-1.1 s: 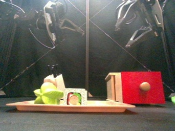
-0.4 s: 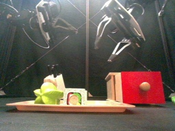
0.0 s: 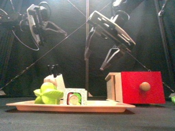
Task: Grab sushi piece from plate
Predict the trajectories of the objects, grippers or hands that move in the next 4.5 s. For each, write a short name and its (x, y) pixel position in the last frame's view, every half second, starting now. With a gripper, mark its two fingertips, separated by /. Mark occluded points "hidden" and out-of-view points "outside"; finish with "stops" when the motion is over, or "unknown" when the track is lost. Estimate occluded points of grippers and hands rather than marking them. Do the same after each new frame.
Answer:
left gripper: (66, 36)/(66, 34) (64, 38)/(65, 36) (64, 39)/(65, 37) (64, 39)/(64, 37) (63, 39)/(64, 38) stops
right gripper: (86, 60)/(101, 69) (71, 76)/(89, 83) (70, 86)/(89, 92) (69, 90)/(88, 94) (69, 93)/(88, 97) (68, 96)/(88, 99) (68, 96)/(88, 99) (68, 97)/(89, 100) (69, 97)/(87, 100) (71, 97)/(86, 100)

